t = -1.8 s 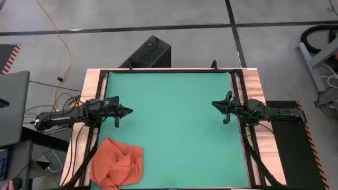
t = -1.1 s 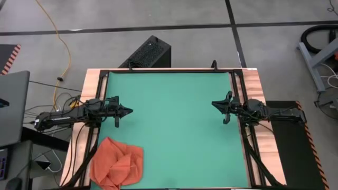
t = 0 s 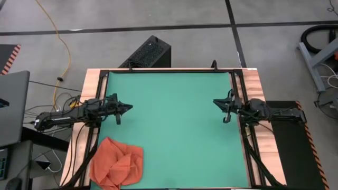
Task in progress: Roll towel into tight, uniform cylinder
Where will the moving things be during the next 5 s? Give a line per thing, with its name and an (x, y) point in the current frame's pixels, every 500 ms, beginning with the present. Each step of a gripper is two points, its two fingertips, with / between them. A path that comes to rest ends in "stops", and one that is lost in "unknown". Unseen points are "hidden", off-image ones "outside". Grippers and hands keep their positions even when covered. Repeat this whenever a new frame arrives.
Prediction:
orange cloth towel: (116, 164) (116, 164) (116, 164) (116, 164) (116, 164) (116, 164) (116, 164) (116, 164) (116, 164) (121, 155) (133, 134)
robot's right gripper: (212, 102)/(212, 100) (215, 100)/(216, 98) (195, 109)/(195, 106) (158, 139)/(157, 134) (142, 153)/(138, 146) (134, 162)/(129, 154) (133, 158)/(129, 151) (131, 157)/(127, 150) (130, 158)/(128, 153) (129, 147)/(129, 147) (157, 106)/(157, 106)

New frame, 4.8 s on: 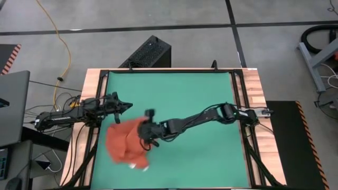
orange cloth towel: (128, 142) (142, 121) (153, 104) (153, 104) (154, 103) (155, 103) (158, 104) (161, 106) stops
robot's left gripper: (132, 104)/(132, 104) (134, 110)/(134, 110) (141, 121)/(140, 123) (152, 122)/(151, 125) (153, 117)/(152, 119) (151, 118)/(151, 118) (155, 122)/(154, 124) (163, 123)/(160, 125) (161, 122)/(159, 123) (159, 122)/(159, 122) (153, 104)/(153, 104)
robot's right gripper: (141, 121)/(141, 121) (162, 105)/(163, 105) (163, 105)/(163, 105) (164, 108)/(164, 108) (166, 109)/(166, 109) (170, 105)/(170, 105) (170, 105)/(170, 105) (170, 107)/(170, 107) (170, 109)/(170, 109) stops

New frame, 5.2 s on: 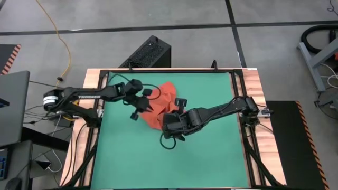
orange cloth towel: (161, 106) (161, 106) (161, 106) (160, 109) (158, 112) (157, 114) (157, 114) (157, 113) (150, 105) (143, 99) (141, 98)
robot's left gripper: (154, 110)/(153, 112) (156, 123)/(155, 125) (163, 122)/(163, 122) (145, 134)/(145, 134) (146, 139)/(146, 139) (147, 139)/(144, 142) (148, 128)/(145, 130) (142, 124)/(142, 124) (129, 97)/(129, 98) (132, 77)/(132, 77) (132, 78)/(132, 78)
robot's right gripper: (171, 112)/(171, 112) (171, 111)/(171, 111) (171, 112)/(171, 112) (171, 112)/(171, 112) (171, 112)/(171, 112) (171, 113)/(171, 113) (171, 115)/(171, 115) (178, 113)/(178, 112) (183, 98)/(183, 98) (189, 76)/(189, 76) (160, 97)/(161, 96)

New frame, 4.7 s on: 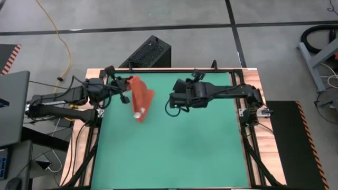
orange cloth towel: (140, 97) (141, 98) (141, 98) (141, 99) (143, 98) (145, 99) (146, 101) (151, 107) (164, 113) (166, 122) (168, 130)
robot's left gripper: (133, 77)/(133, 77) (131, 78)/(131, 78) (138, 79)/(138, 79) (140, 80)/(140, 80) (141, 79)/(141, 79) (142, 80)/(142, 80) (140, 81)/(140, 81) (142, 102)/(142, 104) (147, 98)/(147, 102) (156, 116)/(154, 120) (166, 112)/(164, 117)
robot's right gripper: (186, 79)/(186, 78) (155, 100)/(155, 99) (143, 110)/(147, 103) (145, 105)/(151, 98) (144, 105)/(149, 97) (148, 99)/(154, 93) (152, 106)/(153, 106) (170, 111)/(170, 111) (173, 119)/(173, 119) (181, 152)/(181, 152) (184, 160)/(184, 160)

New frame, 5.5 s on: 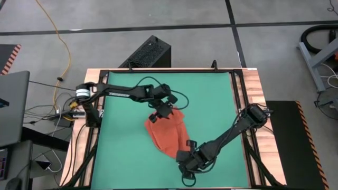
orange cloth towel: (168, 133) (168, 133) (169, 129) (165, 113) (161, 93) (163, 92) (164, 91) (163, 98) (162, 110) (161, 112) (160, 112)
robot's left gripper: (174, 115)/(171, 118) (172, 119)/(169, 121) (170, 114)/(170, 114) (154, 103)/(154, 103) (142, 84)/(142, 84) (144, 79)/(144, 79) (148, 84)/(148, 84) (150, 95)/(150, 95) (152, 118)/(151, 122) (157, 114)/(156, 119) (156, 112)/(156, 116)
robot's right gripper: (183, 162)/(183, 162) (184, 160)/(184, 160) (184, 158)/(184, 158) (188, 129)/(188, 129) (196, 84)/(196, 84) (193, 70)/(193, 70) (188, 81)/(188, 81) (191, 80)/(191, 80) (189, 84)/(189, 84) stops

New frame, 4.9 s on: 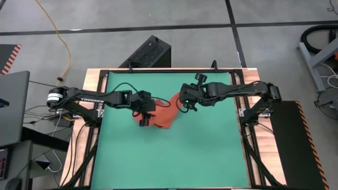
orange cloth towel: (160, 112) (160, 112) (160, 112) (160, 106) (160, 93) (169, 73) (169, 56) (165, 63) (171, 90) (171, 115) (171, 117)
robot's left gripper: (156, 110)/(156, 115) (157, 118)/(157, 122) (158, 121)/(158, 121) (152, 114)/(152, 114) (134, 82)/(134, 82) (130, 51)/(130, 51) (125, 31)/(125, 31) (120, 50)/(120, 50) (130, 104)/(130, 104) (131, 134)/(131, 134) (130, 138)/(130, 138)
robot's right gripper: (188, 86)/(188, 86) (188, 86)/(188, 86) (188, 86)/(188, 86) (190, 83)/(190, 82) (193, 68)/(193, 68) (200, 47)/(200, 47) (203, 30)/(203, 30) (199, 52)/(199, 52) (193, 108)/(193, 108) (194, 143)/(194, 142) (193, 149)/(193, 149)

